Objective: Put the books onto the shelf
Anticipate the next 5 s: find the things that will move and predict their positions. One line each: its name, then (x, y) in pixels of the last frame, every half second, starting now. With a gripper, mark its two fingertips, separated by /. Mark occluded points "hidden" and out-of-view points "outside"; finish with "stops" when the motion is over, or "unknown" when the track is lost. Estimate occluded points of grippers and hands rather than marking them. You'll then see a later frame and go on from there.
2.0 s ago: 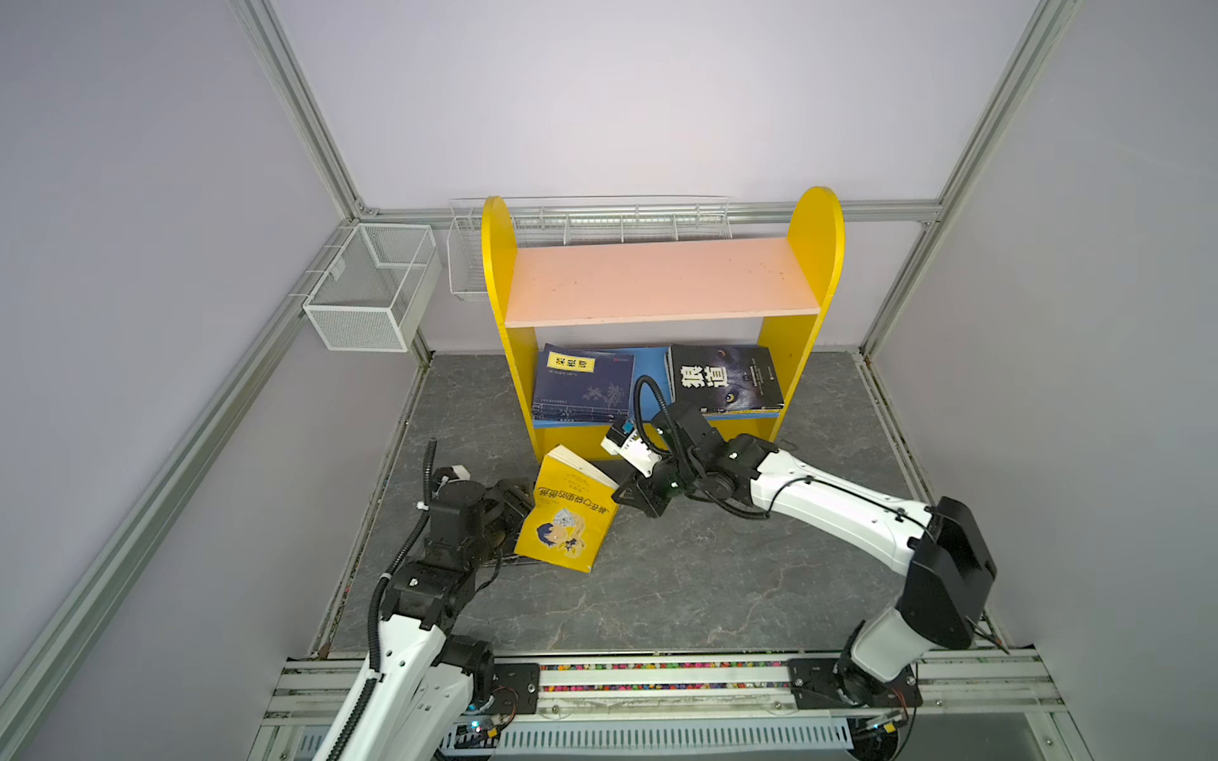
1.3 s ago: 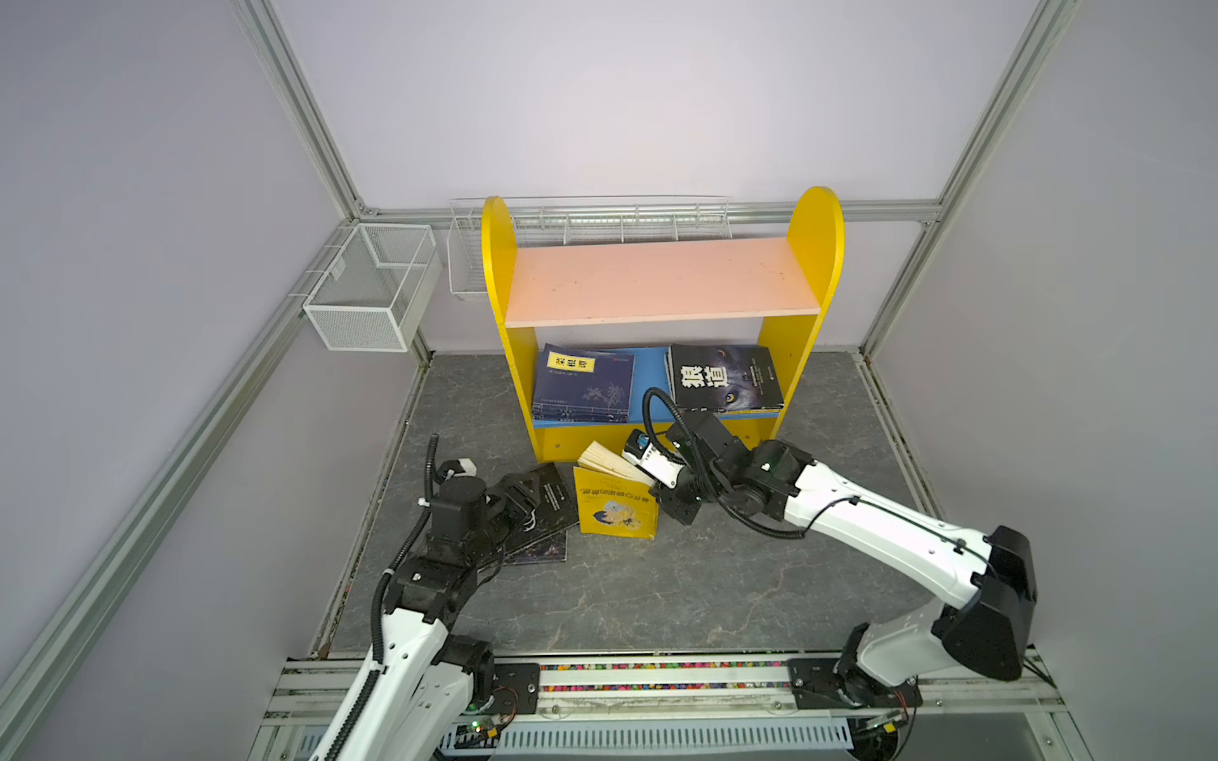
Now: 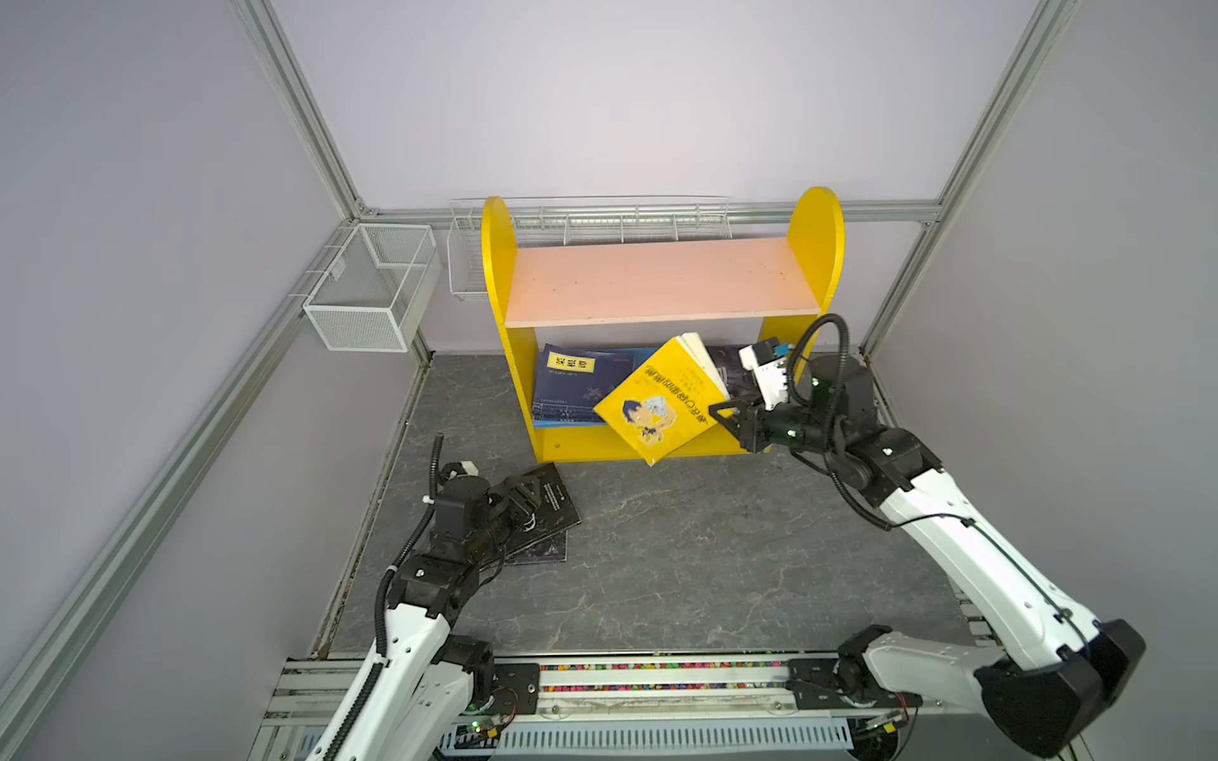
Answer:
yellow cartoon book: (664, 398) (679, 396) (681, 381) (682, 371) (687, 373) (706, 370) (724, 368) (729, 373) stops
robot's left gripper: (515, 505)/(535, 481) (558, 484)/(581, 462) (630, 444)/(649, 429) (654, 413)/(657, 412) (662, 404)/(665, 403) (694, 387)/(697, 385) (699, 392)/(702, 390) (700, 398)/(715, 390) (672, 398)/(711, 385) (598, 419)/(642, 402) (468, 522)/(505, 482)
robot's right gripper: (709, 410)/(713, 408) (725, 407)/(728, 408) (728, 399)/(729, 401) (735, 393)/(736, 395) (747, 408)/(764, 419) (764, 440)/(786, 453) (769, 443)/(794, 455) (769, 443)/(793, 455) (767, 444)/(790, 456) (737, 435)/(748, 439) (715, 416)/(724, 420)

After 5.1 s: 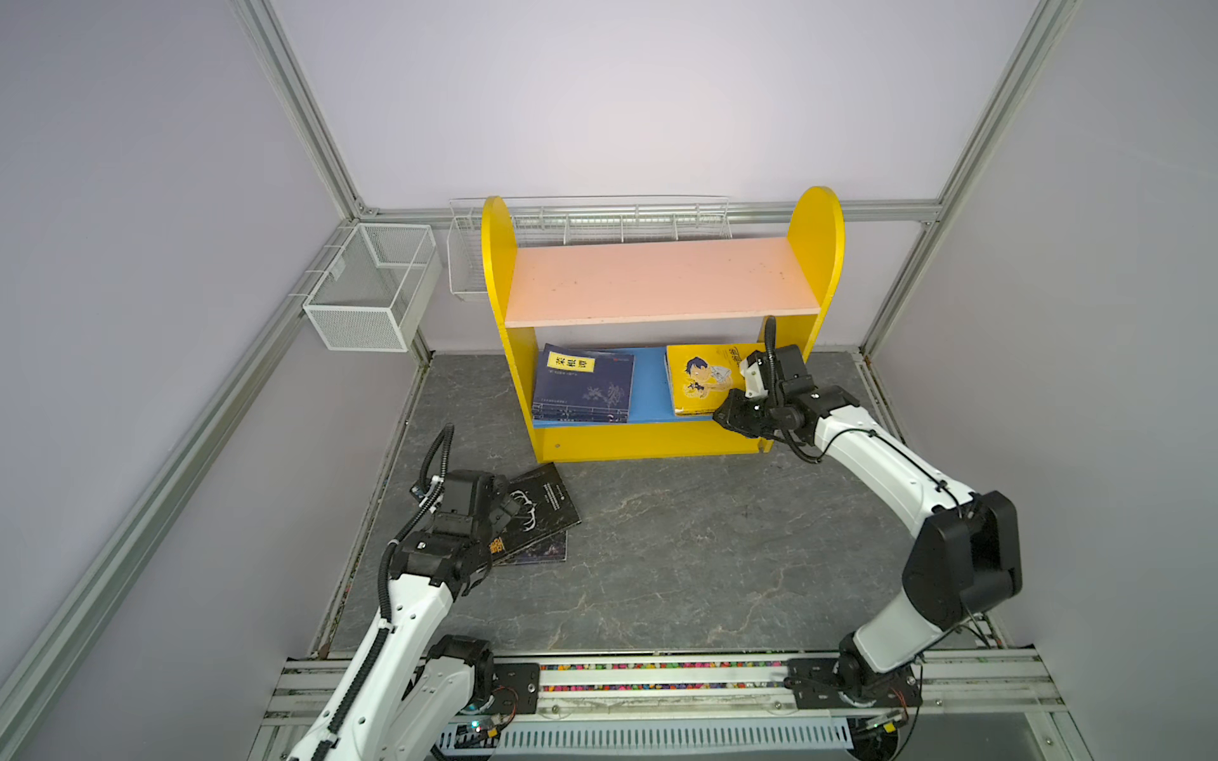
black book with antlers and orange title: (527, 512) (527, 512) (531, 511) (535, 511) (538, 510) (545, 493) (551, 475) (588, 434) (619, 401) (621, 396) (626, 394)
robot's left gripper: (467, 540)/(501, 498) (472, 555)/(505, 513) (476, 564)/(507, 522) (469, 555)/(496, 518) (477, 552)/(501, 522) (482, 549)/(505, 520) (489, 523)/(513, 489) (523, 464)/(541, 433) (558, 447)/(564, 425) stops
robot's right gripper: (714, 416)/(724, 419) (722, 414)/(733, 417) (656, 455)/(677, 449) (584, 525)/(604, 512) (566, 530)/(583, 522) (557, 511)/(560, 510) (575, 506)/(578, 504) (651, 447)/(653, 446) (673, 432)/(675, 432) (679, 412)/(680, 413) (686, 411)/(687, 412)

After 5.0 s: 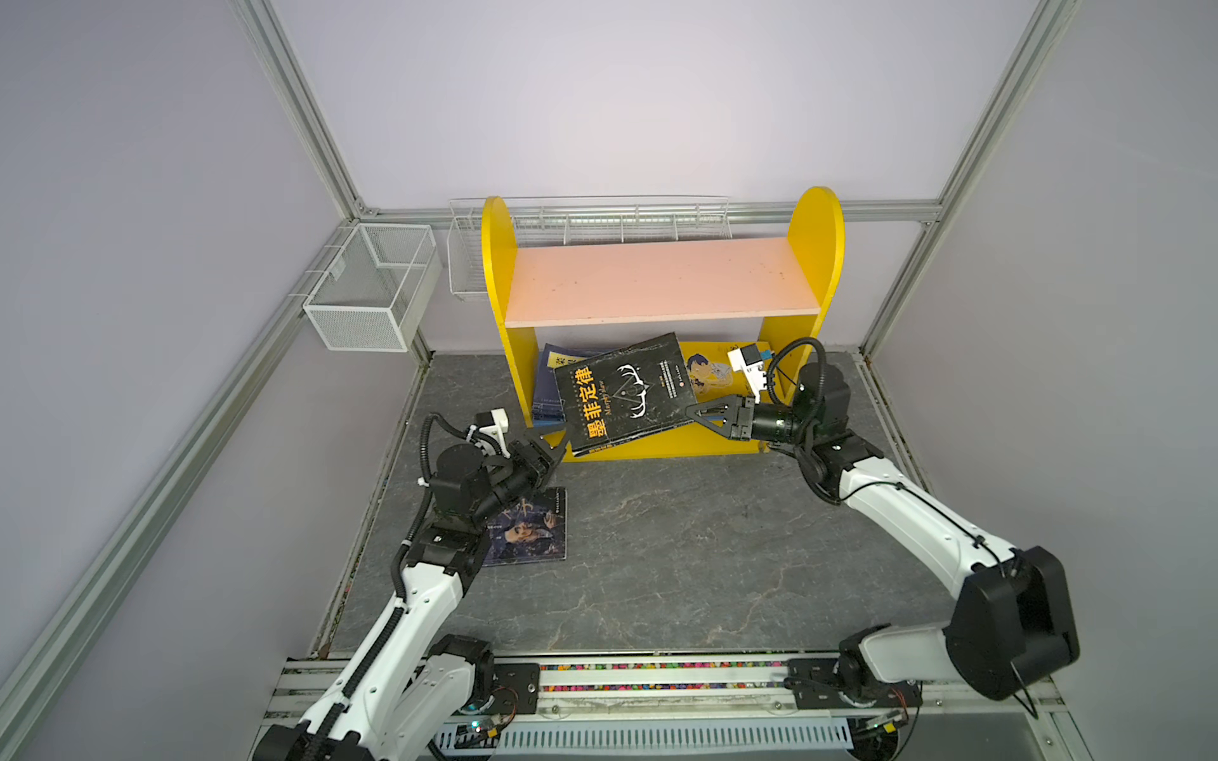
black book with antlers and orange title: (626, 394) (620, 384) (632, 398) (647, 382) (695, 373) (721, 365) stops
purple portrait book: (514, 527) (514, 527) (514, 527) (514, 527) (514, 527) (514, 527) (514, 527) (514, 527) (514, 527) (514, 527) (542, 516)
robot's left gripper: (563, 448)/(571, 427) (574, 434)/(577, 426) (588, 430)/(590, 427) (602, 411)/(604, 408) (654, 396)/(656, 394) (679, 386)/(681, 383) (690, 384)/(693, 381) (686, 394)/(716, 375) (657, 381)/(696, 362) (494, 467)/(536, 432) (447, 575)/(484, 534)
robot's right gripper: (686, 411)/(687, 412) (680, 404)/(681, 405) (690, 406)/(698, 411) (778, 396)/(797, 406) (799, 420)/(819, 433) (800, 424)/(821, 436) (800, 426)/(821, 438) (800, 426)/(820, 438) (789, 422)/(809, 432) (641, 489)/(659, 476) (633, 500)/(650, 484)

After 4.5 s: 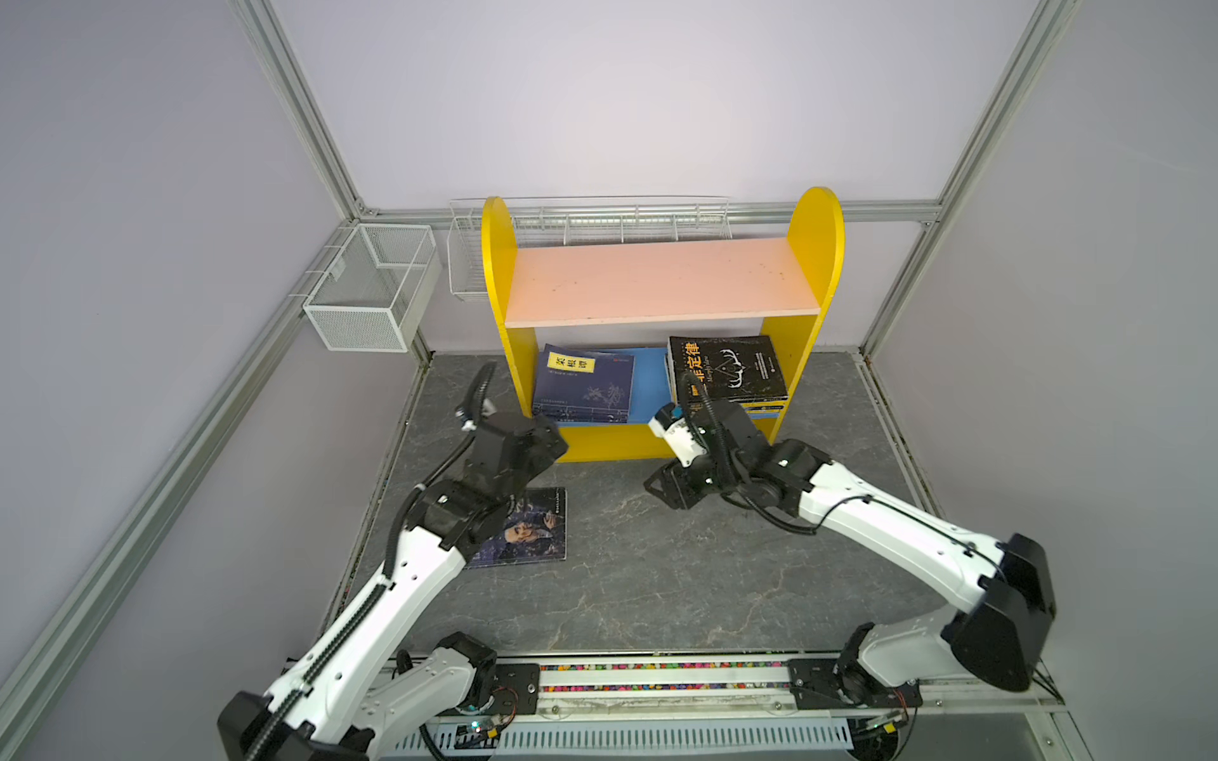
purple portrait book: (514, 527) (542, 516) (571, 504) (586, 499) (583, 500) (586, 500) (580, 490) (577, 482) (596, 454) (618, 421) (639, 396)
robot's left gripper: (511, 456)/(554, 424) (446, 574)/(483, 532) (500, 553)/(538, 522) (533, 547)/(572, 517) (520, 547)/(551, 517) (544, 528)/(552, 521) (547, 528)/(550, 526) (545, 526)/(561, 509) (537, 489)/(551, 461) (581, 474)/(595, 448) (601, 436)/(602, 434)
robot's right gripper: (647, 484)/(666, 472) (633, 500)/(650, 484) (647, 496)/(665, 484) (651, 508)/(670, 501) (637, 512)/(656, 507) (624, 510)/(642, 505) (616, 478)/(628, 474) (623, 473)/(627, 471) (668, 439)/(670, 438) (692, 402)/(693, 403) (698, 397)/(699, 398)

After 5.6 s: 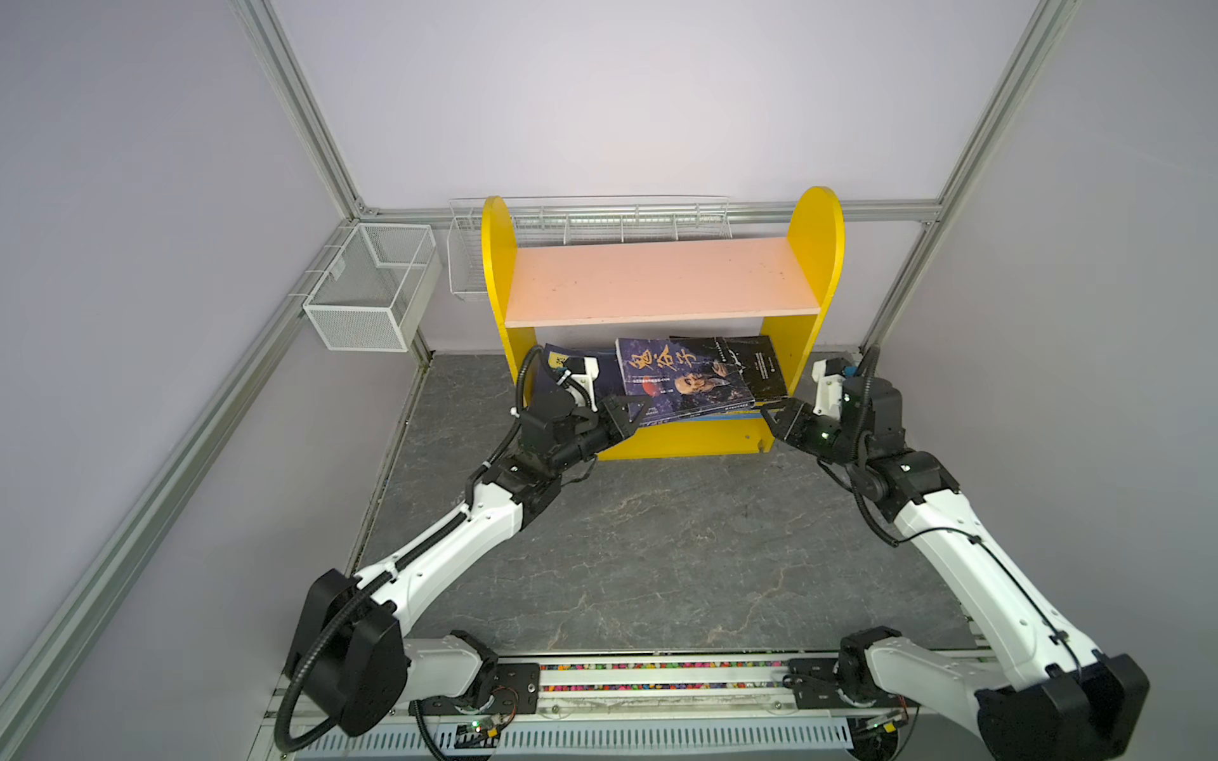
purple portrait book: (681, 380) (707, 366) (725, 361) stops
robot's left gripper: (645, 403)/(647, 401) (678, 377)/(682, 376) (699, 373)/(703, 372) (678, 381)/(716, 368) (656, 380)/(700, 365) (526, 434)/(576, 412) (402, 504)/(447, 469) (420, 490)/(464, 465) (439, 458)/(485, 440) (450, 460)/(496, 447) (450, 456)/(497, 442)
robot's right gripper: (762, 408)/(776, 415) (783, 430)/(798, 437) (798, 437)/(813, 443) (791, 435)/(805, 441) (773, 434)/(787, 440) (829, 434)/(848, 447) (866, 463)/(903, 482) (813, 461)/(856, 469) (796, 450)/(836, 451) stops

